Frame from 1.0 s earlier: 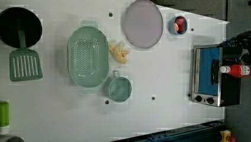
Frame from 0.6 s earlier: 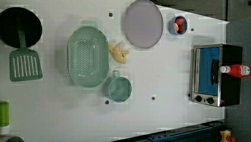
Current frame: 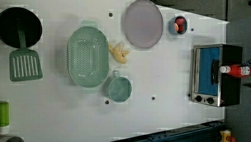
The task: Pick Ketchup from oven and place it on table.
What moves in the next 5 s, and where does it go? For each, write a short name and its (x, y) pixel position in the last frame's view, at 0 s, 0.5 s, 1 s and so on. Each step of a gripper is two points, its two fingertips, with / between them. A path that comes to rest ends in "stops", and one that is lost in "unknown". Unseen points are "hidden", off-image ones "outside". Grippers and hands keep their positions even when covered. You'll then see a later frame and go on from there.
red ketchup bottle: (236, 71) (236, 71) (237, 71) (237, 72) (237, 73) (249, 61) (249, 43) (192, 58) (182, 64) (174, 68) (169, 67)
black robot gripper: (240, 65)/(245, 83) outside outside outside (242, 68)/(240, 81) outside outside (185, 49)/(199, 61) (179, 54)/(191, 67) (173, 59)/(184, 71) outside

